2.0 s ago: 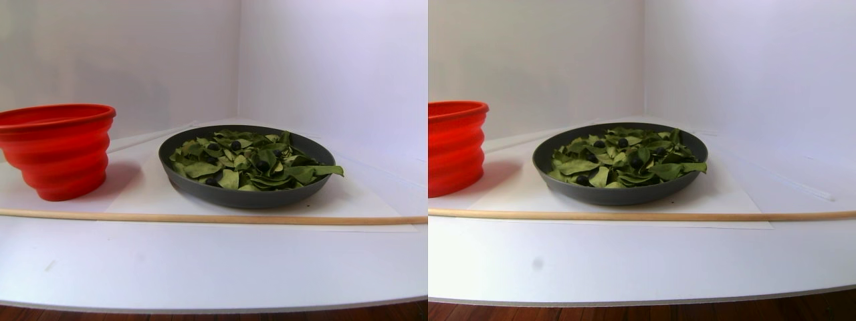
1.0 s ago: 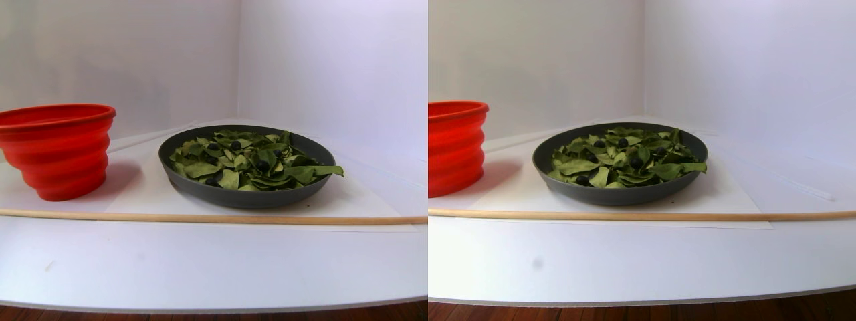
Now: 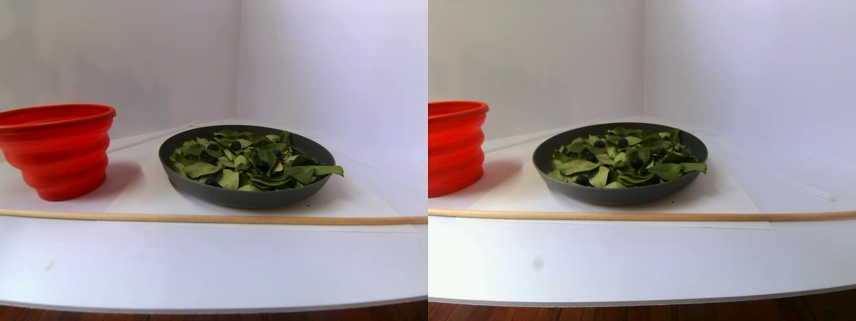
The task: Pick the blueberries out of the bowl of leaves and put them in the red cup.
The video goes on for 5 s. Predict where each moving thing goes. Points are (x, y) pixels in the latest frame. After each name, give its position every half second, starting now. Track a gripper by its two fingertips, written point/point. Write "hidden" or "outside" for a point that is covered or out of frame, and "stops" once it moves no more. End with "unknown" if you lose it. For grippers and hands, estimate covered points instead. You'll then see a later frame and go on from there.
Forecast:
black gripper with pink fingertips: outside outside outside outside outside outside (205, 4)/(238, 0) (202, 31)/(236, 29) (199, 66)/(232, 64) (196, 100)/(229, 100) (197, 125)/(229, 124)

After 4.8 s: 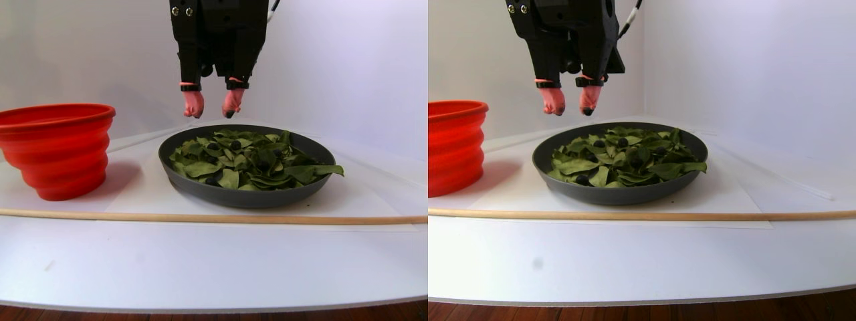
blueberry: (213, 178) (213, 178) (213, 178) (213, 178) (213, 178) (213, 179) (214, 180) (214, 181) (214, 180) (213, 171) (207, 151)
black gripper with pink fingertips: (197, 116)/(229, 116) (198, 138)/(229, 136) (197, 162)/(227, 162) (199, 169)/(229, 170) (197, 175)/(225, 175) (200, 181)/(224, 182) (203, 183)/(223, 185) (204, 183)/(223, 187) (205, 182)/(222, 185) (203, 173)/(221, 173) (196, 154)/(216, 153)

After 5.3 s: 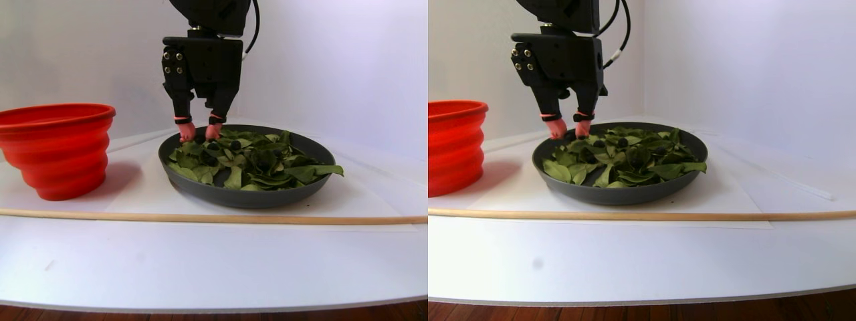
blueberry: (201, 138) (181, 119) (152, 102) (123, 95) (93, 89) (70, 84) hidden hidden hidden hidden hidden
black gripper with pink fingertips: (190, 140)/(210, 139) (171, 120)/(190, 120) (143, 103)/(163, 104) (113, 96)/(134, 99) (84, 89)/(105, 94) (62, 84)/(85, 91) (74, 89)/(101, 96) (86, 95)/(116, 102) (114, 97)/(143, 101) (143, 99)/(170, 100) (163, 106)/(188, 106)

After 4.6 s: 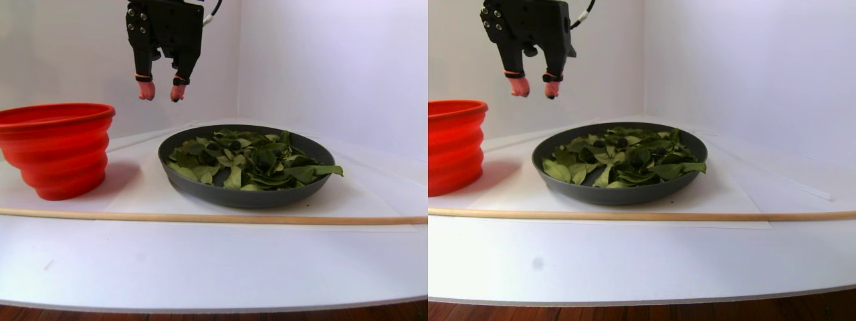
black gripper with pink fingertips: (148, 99)/(175, 100) (166, 107)/(191, 108) (184, 116)/(207, 115) (195, 127)/(217, 124) (201, 137)/(224, 135) (203, 142)/(226, 140) (203, 145)/(226, 144) stops

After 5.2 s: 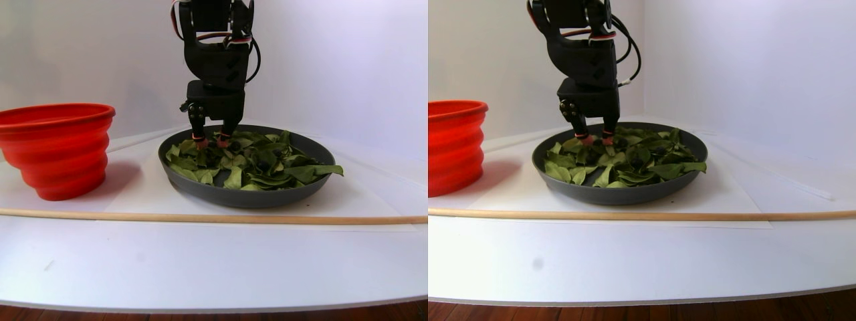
blueberry: (211, 144) (212, 134) (204, 124) (191, 115) (171, 104) (148, 93) (125, 82) (100, 79) (86, 80) hidden hidden
small green leaf: (217, 150) (216, 144) (211, 138) (201, 130) (181, 120) (159, 109) (136, 101) (116, 98) (108, 99) hidden hidden
black gripper with pink fingertips: (202, 148)/(222, 147) (203, 137)/(221, 136) (195, 127)/(212, 125) (182, 118)/(200, 116) (161, 106)/(181, 105) (138, 93)/(159, 94) (114, 81)/(136, 84) (88, 76)/(111, 81) (64, 80)/(94, 86) (59, 80)/(95, 88) (89, 81)/(120, 86)

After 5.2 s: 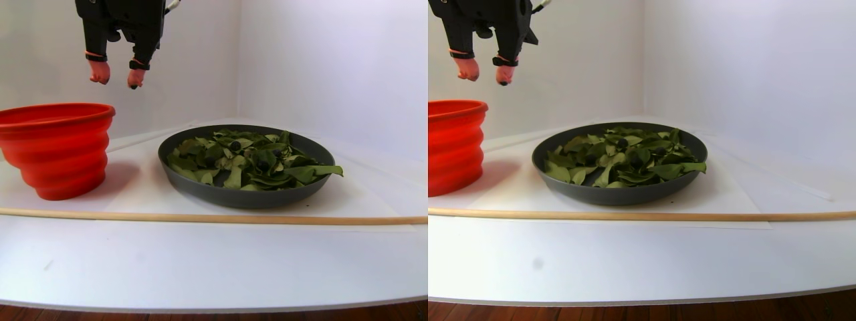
black gripper with pink fingertips: (103, 83)/(132, 87) (131, 87)/(158, 90) (154, 91)/(179, 91) (170, 106)/(193, 105) (182, 121)/(205, 119) (189, 137)/(212, 134) (194, 149)/(219, 147) (197, 155)/(221, 152) (199, 159)/(221, 157) stops

